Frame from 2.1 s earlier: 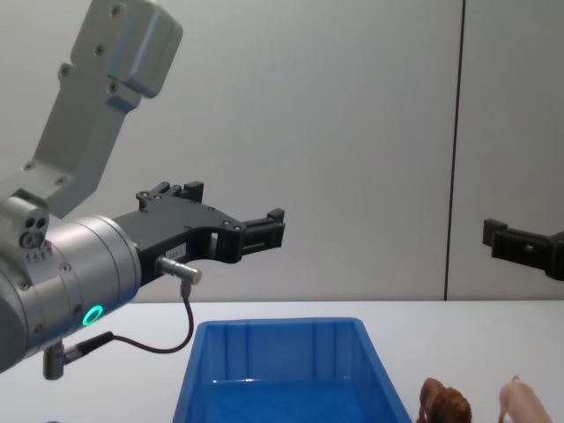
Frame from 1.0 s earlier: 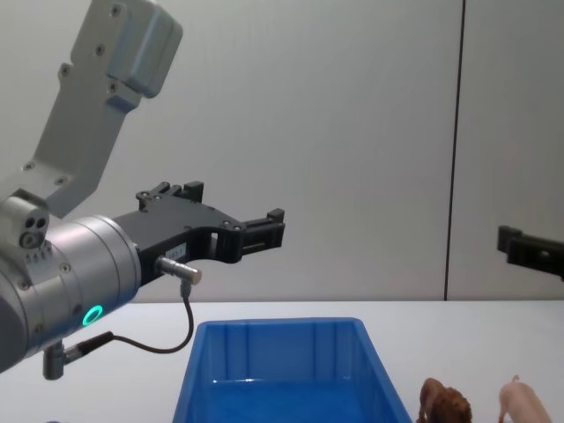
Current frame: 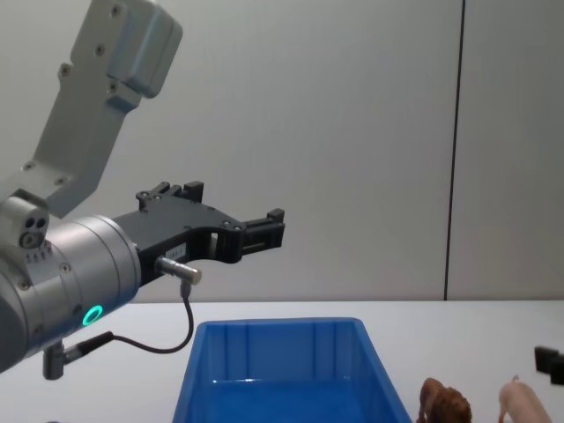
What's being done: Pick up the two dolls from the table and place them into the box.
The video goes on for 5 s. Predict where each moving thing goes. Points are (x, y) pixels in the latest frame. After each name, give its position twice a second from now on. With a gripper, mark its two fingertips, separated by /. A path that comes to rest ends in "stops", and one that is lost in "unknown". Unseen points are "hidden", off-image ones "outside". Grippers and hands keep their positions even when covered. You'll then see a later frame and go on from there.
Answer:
pink toy pig: (525, 407) (525, 407) (525, 407) (525, 407) (517, 408) (521, 356) (478, 277) (405, 298) (310, 375) (256, 394) (256, 394)
right gripper: (541, 360)/(562, 328) (518, 400)/(562, 367) (506, 420)/(562, 395) outside outside (515, 388)/(539, 373) (473, 306)/(496, 293) (406, 284)/(432, 267) (339, 298)/(375, 276) (351, 312)/(403, 283) (389, 337)/(445, 307)

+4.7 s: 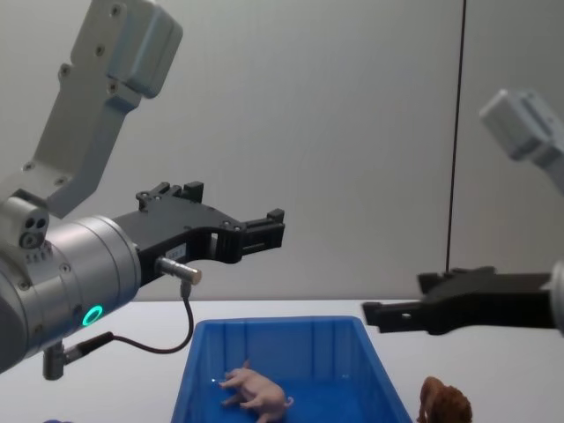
brown toy lion: (444, 407) (444, 407) (444, 407) (445, 407) (446, 405) (447, 380) (434, 314) (374, 300) (277, 384) hidden hidden
right gripper: (369, 314)/(425, 283) (402, 352)/(459, 324) (434, 390)/(494, 365) (433, 410)/(489, 389) (428, 421)/(473, 404) (435, 393)/(461, 379) (422, 327)/(448, 313) (381, 289)/(411, 272) (329, 313)/(373, 286) (363, 319)/(412, 289) (419, 322)/(471, 290)

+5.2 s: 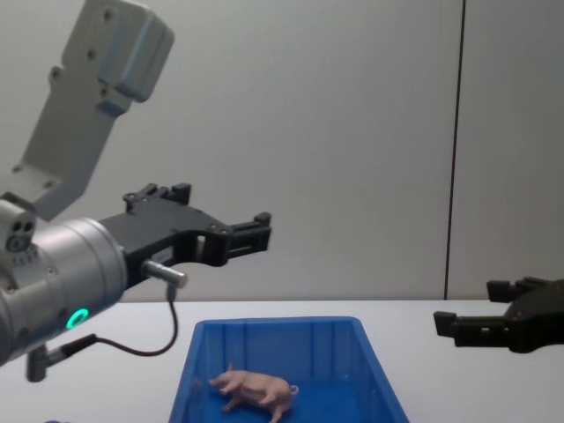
small blue toy: (55, 421) (55, 421) (55, 421) (55, 421) (55, 421) (55, 421) (55, 421) hidden hidden (85, 389) (169, 353)
left gripper: (183, 191)/(264, 220) (130, 235)/(209, 264) (76, 278)/(154, 308) (35, 323)/(111, 354) (19, 362)/(94, 391) (15, 389)/(90, 414) (20, 407)/(87, 421) (36, 418)/(83, 421) (49, 421)/(78, 421) (81, 390)/(105, 393) (154, 321)/(188, 334)
right gripper: (441, 323)/(494, 291) (448, 324)/(501, 292) (454, 325)/(507, 293) stops

